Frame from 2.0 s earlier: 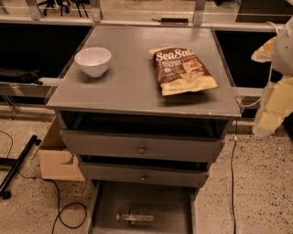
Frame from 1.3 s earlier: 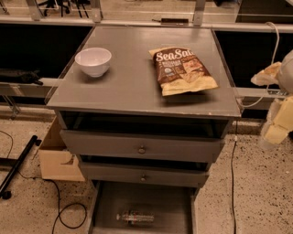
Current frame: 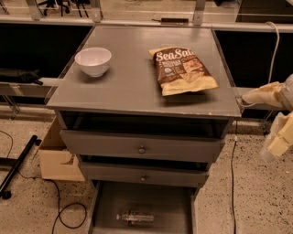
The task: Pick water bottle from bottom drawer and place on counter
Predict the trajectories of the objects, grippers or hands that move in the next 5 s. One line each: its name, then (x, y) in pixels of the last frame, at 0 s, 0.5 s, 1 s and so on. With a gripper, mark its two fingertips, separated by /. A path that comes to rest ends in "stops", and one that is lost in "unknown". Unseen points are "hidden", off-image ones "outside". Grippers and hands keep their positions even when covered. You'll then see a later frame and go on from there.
robot gripper: (243, 98)/(266, 158) (244, 124)/(264, 183) (245, 150)/(263, 208) (237, 160)/(259, 216) (228, 170)/(255, 225) (221, 182)/(254, 232) (217, 186)/(243, 232) (215, 191)/(229, 232) (214, 192)/(221, 232) (206, 196)/(213, 232) (188, 213)/(191, 232)

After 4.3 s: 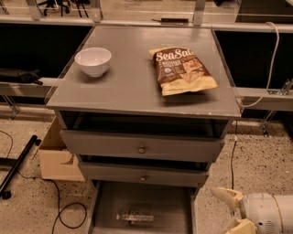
robot gripper: (212, 191)/(220, 232) (194, 207)/(198, 232) (188, 213)/(191, 232) (181, 212)/(180, 232) (175, 201)/(169, 230) (170, 191)/(161, 227) (168, 192)/(163, 229) (163, 195)/(162, 232) (163, 191)/(163, 232) (162, 188)/(162, 232) (161, 186)/(161, 232)

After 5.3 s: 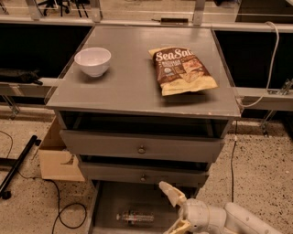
robot gripper: (161, 184)/(161, 232) (168, 174)/(168, 232) (171, 170)/(171, 230) (168, 174)/(167, 232) (170, 173)/(166, 230) (169, 170)/(162, 226) (155, 171)/(147, 221) (154, 173)/(144, 223) (152, 178)/(139, 227) (149, 183)/(134, 230) (147, 186)/(132, 232)

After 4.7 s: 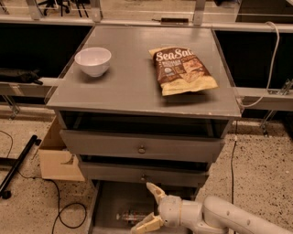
robot gripper: (147, 184)/(132, 231) (147, 187)/(131, 232) (148, 186)/(129, 232) (151, 185)/(128, 232) (153, 186)/(127, 232) (150, 186)/(123, 232) (143, 185)/(115, 229) (138, 184)/(111, 226) (135, 181)/(111, 223) (133, 178)/(111, 219) (133, 181)/(112, 222)

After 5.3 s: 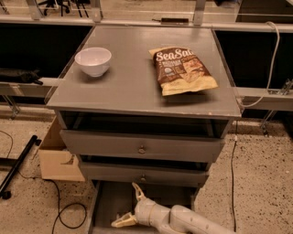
robot gripper: (133, 184)/(113, 224) (137, 190)/(117, 230) (139, 190)/(119, 227) (141, 191)/(122, 227) (146, 194)/(127, 229) (144, 195)/(127, 229) (142, 194)/(124, 229) (140, 192)/(123, 227) (138, 192)/(122, 228) (140, 194)/(125, 229) (142, 194)/(128, 229)

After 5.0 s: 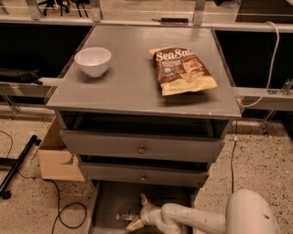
clear plastic water bottle: (136, 217) (136, 213) (137, 211) (137, 211) (137, 211) (143, 208) (157, 204) (162, 205) (166, 206) (170, 209) (170, 209)
robot gripper: (142, 194)/(128, 229) (137, 200)/(128, 221) (135, 203)/(128, 217) (135, 203)/(129, 217) (135, 203)/(129, 217) (141, 201)/(135, 214) (156, 197)/(150, 209) (161, 197)/(154, 209) (165, 198)/(158, 210) (170, 201)/(162, 213) (170, 200)/(162, 213)

